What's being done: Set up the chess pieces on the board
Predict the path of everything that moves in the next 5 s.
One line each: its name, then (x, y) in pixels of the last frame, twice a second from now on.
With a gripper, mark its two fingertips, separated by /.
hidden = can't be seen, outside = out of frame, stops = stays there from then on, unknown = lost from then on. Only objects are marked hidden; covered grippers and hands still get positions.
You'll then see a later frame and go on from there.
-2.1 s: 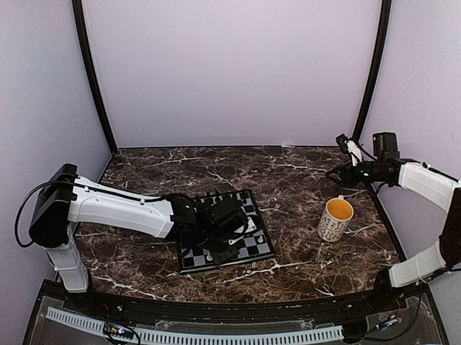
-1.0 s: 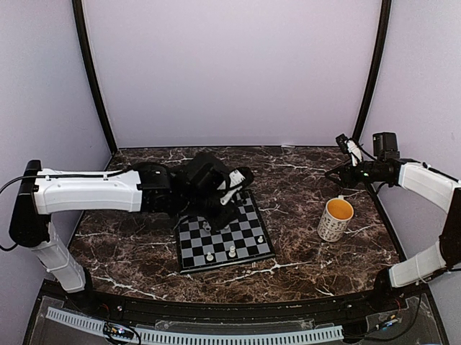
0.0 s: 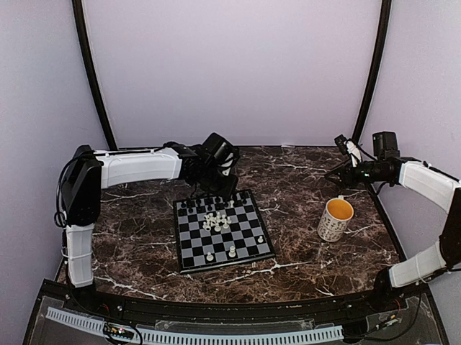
white chess pawn: (231, 204) (231, 204) (231, 204) (231, 204) (231, 204) hidden hidden hidden (241, 215) stops
robot's left gripper: (231, 191)/(231, 191) (231, 191)/(231, 191) (230, 198)/(230, 198) (230, 199)/(231, 199) (231, 198)/(231, 198) (230, 200)/(231, 200) (233, 206)/(233, 207) (236, 209)/(236, 210) (238, 211)/(238, 211) (221, 170)/(233, 175) (189, 177)/(202, 179)
robot's right gripper: (326, 176)/(332, 171) (326, 176)/(332, 171) (326, 176)/(332, 171) (326, 176)/(332, 171) (326, 176)/(332, 171) (326, 177)/(332, 171) (326, 177)/(331, 172) (325, 177)/(331, 172) (325, 177)/(331, 172) (284, 188)/(289, 180) (244, 217)/(249, 206)

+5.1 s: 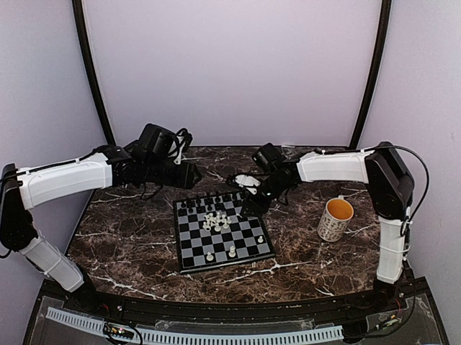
white chess pawn: (241, 216) (241, 216) (241, 216) (236, 189) (234, 184) (234, 185) (231, 189) (228, 193) hidden hidden hidden
robot's left gripper: (187, 175)/(200, 177) (186, 175)/(199, 176) (189, 177)/(201, 179) (210, 182)/(220, 180) (229, 183)/(234, 177) (234, 184)/(236, 181) (234, 183)/(235, 182) (232, 193)/(233, 193) (246, 219)/(247, 221) (255, 226)/(256, 228) (253, 234)/(254, 236)
robot's right gripper: (242, 215)/(247, 204) (241, 222)/(245, 212) (240, 218)/(242, 216) (241, 191)/(242, 188) (238, 189)/(239, 186) (238, 189)/(238, 186) (237, 192)/(239, 184) (290, 182)/(295, 174) (319, 175)/(327, 169) stops

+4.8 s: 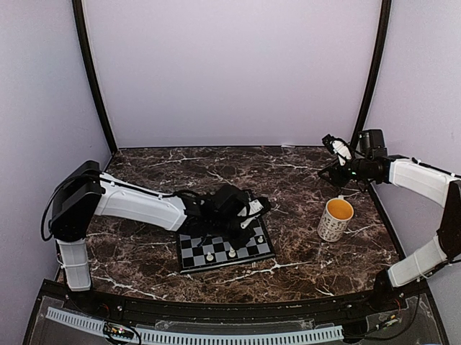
robot's left gripper: (252, 232)/(253, 234) (252, 236)/(254, 238) (252, 236)/(253, 238) (251, 235)/(254, 239) (247, 221)/(254, 229) (225, 180)/(226, 181) (222, 204)/(223, 204) (221, 207)/(221, 207) (221, 208)/(221, 208) (223, 206)/(224, 206) (226, 206)/(226, 206)

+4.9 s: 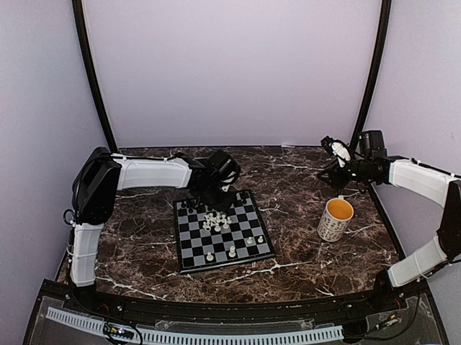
white chess pawn: (229, 221) (229, 221) (229, 221) (229, 221) (229, 221) (233, 220) (239, 228) (238, 242) stops
robot's left gripper: (225, 206)/(225, 207) (223, 175)/(232, 180) (183, 166)/(196, 168) (179, 149)/(192, 149) (179, 149)/(192, 149) (181, 152)/(194, 153) stops
robot's right gripper: (318, 176)/(326, 169) (300, 177)/(305, 168) (242, 210)/(244, 200) (229, 219)/(230, 209) (229, 221)/(229, 216) (235, 220)/(235, 218) (240, 233)/(239, 232) (239, 243)/(239, 241) (240, 245)/(239, 238) (228, 218)/(229, 209) (222, 221)/(225, 212)

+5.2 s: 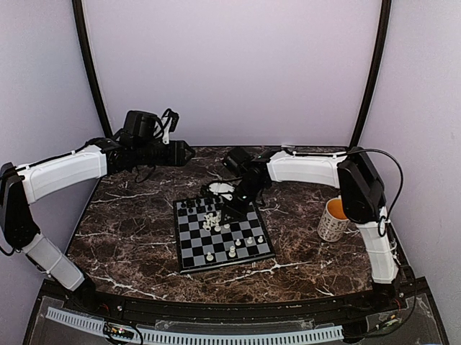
white chess piece: (226, 225) (229, 223) (230, 221) hidden hidden hidden hidden (254, 249) stops
robot's right gripper: (223, 223)/(226, 214) (227, 226)/(230, 219) (230, 219)/(231, 217) (256, 235)/(256, 233) (250, 249)/(250, 246) (250, 250)/(250, 247) (251, 253)/(250, 246) (243, 238)/(243, 228) (228, 222)/(230, 210) (223, 220)/(227, 210) (224, 220)/(226, 213)

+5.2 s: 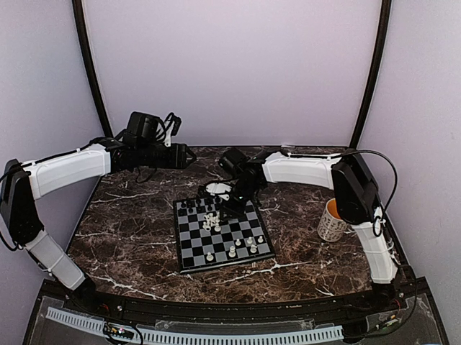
white chess piece: (223, 218) (225, 217) (233, 213) hidden hidden hidden hidden hidden (264, 246) stops
robot's right gripper: (223, 219)/(225, 213) (223, 217)/(224, 215) (234, 212)/(234, 210) (263, 236)/(263, 233) (265, 242)/(265, 239) (263, 247)/(263, 243) (264, 250)/(264, 243) (262, 242)/(262, 231) (232, 216)/(234, 206) (218, 224)/(220, 214) (217, 227)/(218, 221)

